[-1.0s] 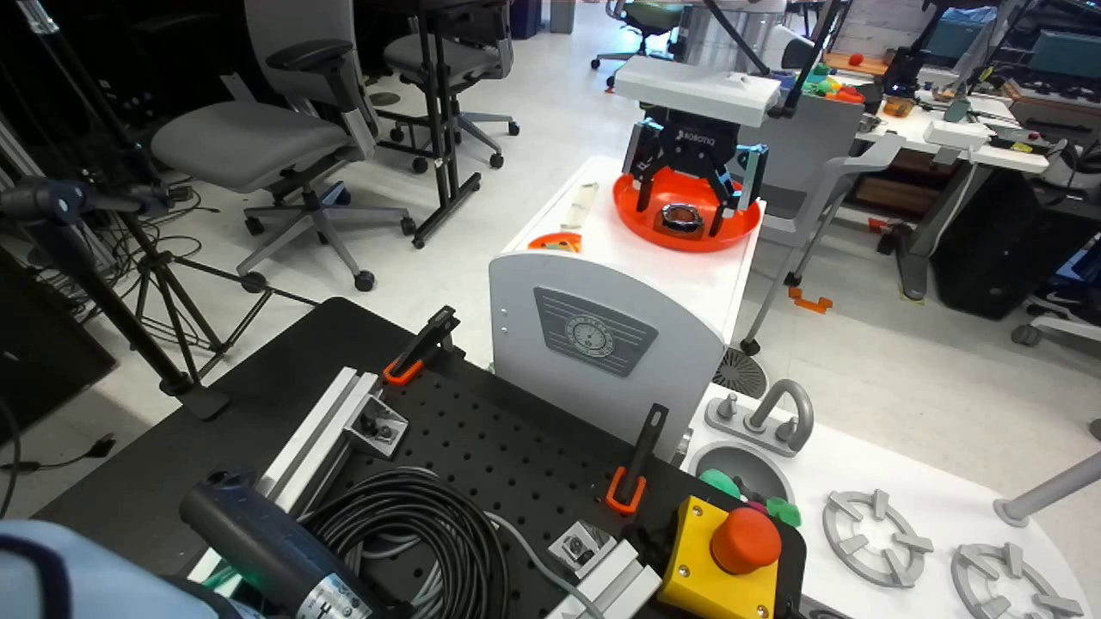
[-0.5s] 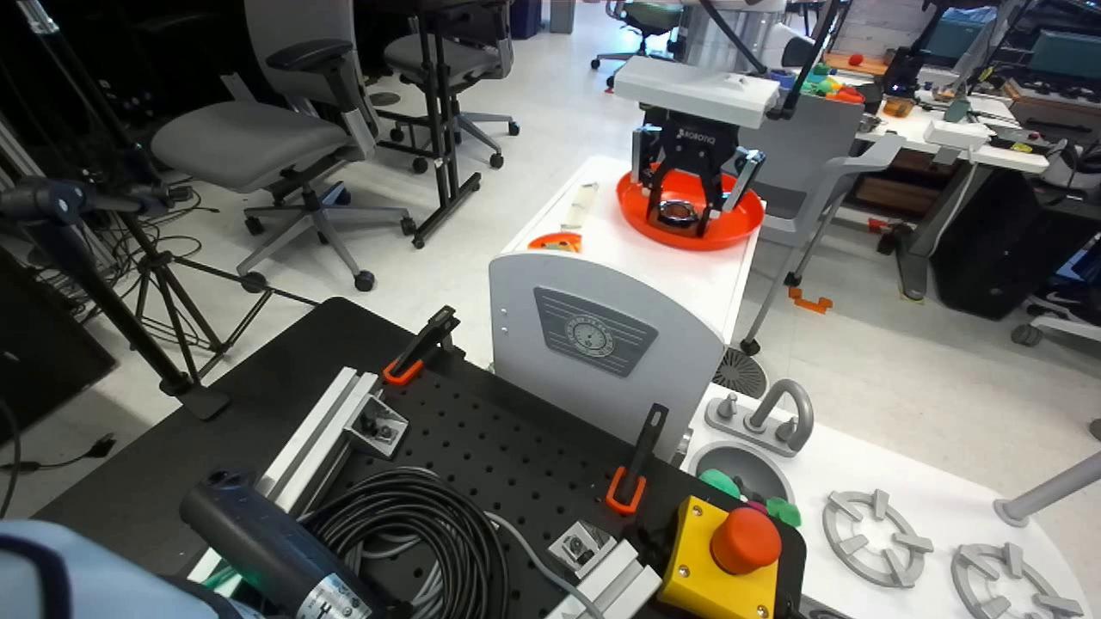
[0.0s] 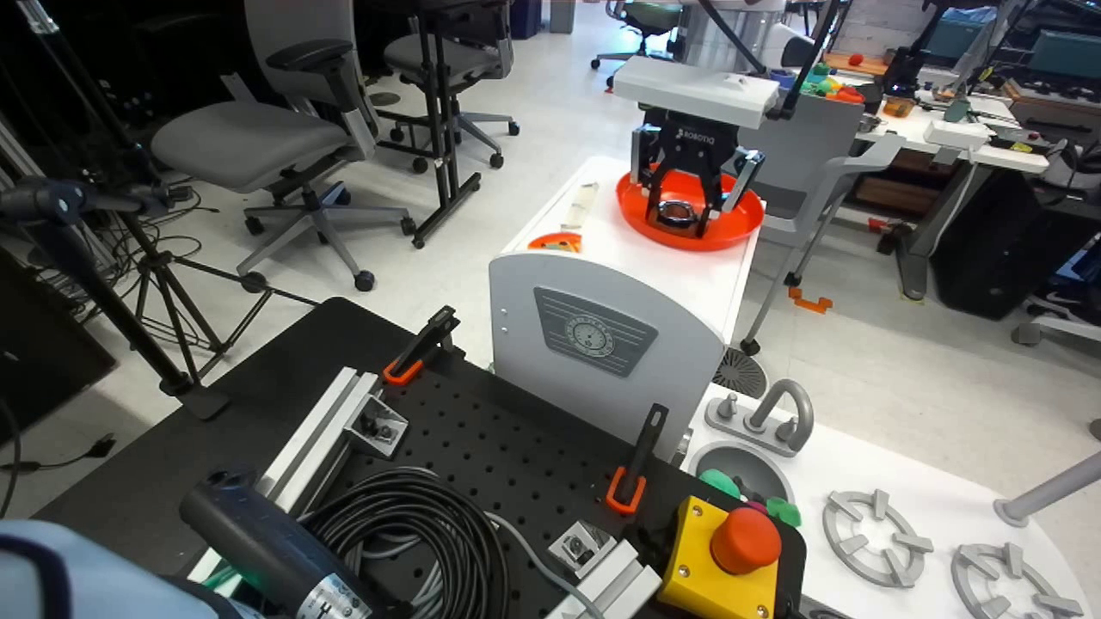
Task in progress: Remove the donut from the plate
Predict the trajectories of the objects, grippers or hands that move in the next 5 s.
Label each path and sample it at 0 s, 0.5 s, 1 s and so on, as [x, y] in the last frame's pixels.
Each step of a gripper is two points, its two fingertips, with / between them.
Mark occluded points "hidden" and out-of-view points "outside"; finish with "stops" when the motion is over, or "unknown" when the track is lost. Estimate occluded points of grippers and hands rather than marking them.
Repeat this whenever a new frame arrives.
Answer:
chocolate-frosted toy donut: [674, 218] [671, 207] [668, 194] [665, 189] [658, 201] [656, 213] [659, 225] [666, 243] [678, 266] [683, 275] [683, 275]
gripper: [698, 234]/[653, 220] [699, 224]/[654, 209] [694, 205]/[649, 189] [693, 204]/[647, 188] [686, 217]/[640, 200] [684, 229]/[638, 212] [689, 241]/[640, 224] [694, 256]/[645, 241] [709, 255]/[639, 234] [711, 252]/[640, 231] [717, 228]/[644, 207]

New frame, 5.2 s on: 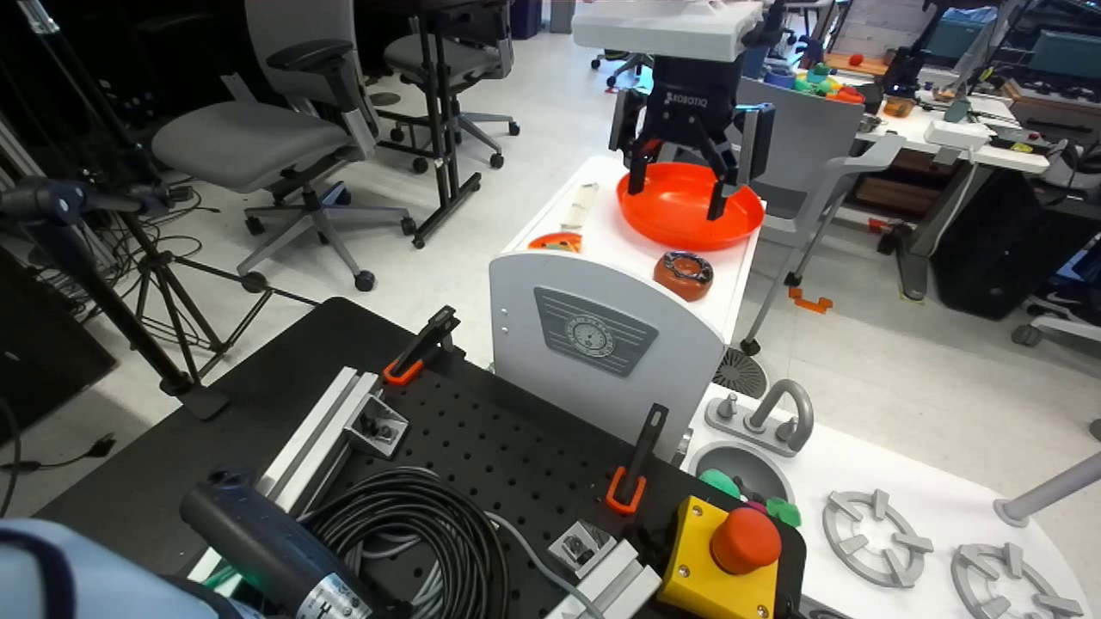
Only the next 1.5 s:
gripper: [711, 217]/[638, 195] [690, 204]/[617, 178] [679, 196]/[602, 168] [678, 197]/[602, 169]

